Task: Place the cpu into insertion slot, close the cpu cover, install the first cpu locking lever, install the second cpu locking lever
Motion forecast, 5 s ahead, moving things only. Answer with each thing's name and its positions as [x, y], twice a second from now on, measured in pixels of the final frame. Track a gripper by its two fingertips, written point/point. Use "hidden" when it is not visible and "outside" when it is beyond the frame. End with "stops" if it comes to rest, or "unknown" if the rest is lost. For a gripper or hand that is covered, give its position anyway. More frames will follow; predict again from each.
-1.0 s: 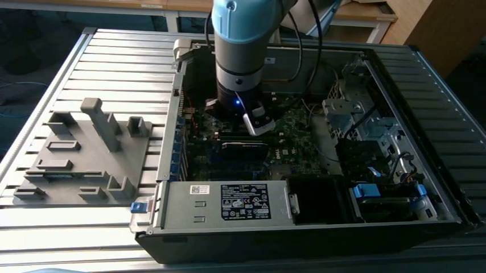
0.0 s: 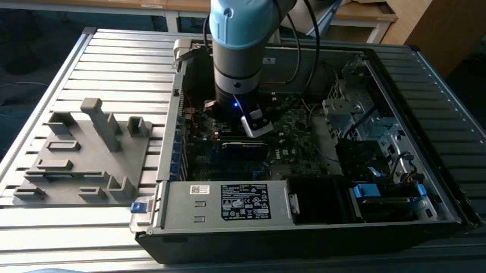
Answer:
gripper: [236, 130]/[236, 130] [236, 130]/[235, 130] [235, 130]/[235, 130] [235, 130]/[235, 130] [235, 127]/[235, 127] [236, 126]/[235, 125] [241, 126]/[241, 126] [246, 127]/[246, 127] [247, 124]/[247, 124] [248, 118]/[248, 118] [252, 117]/[252, 117]

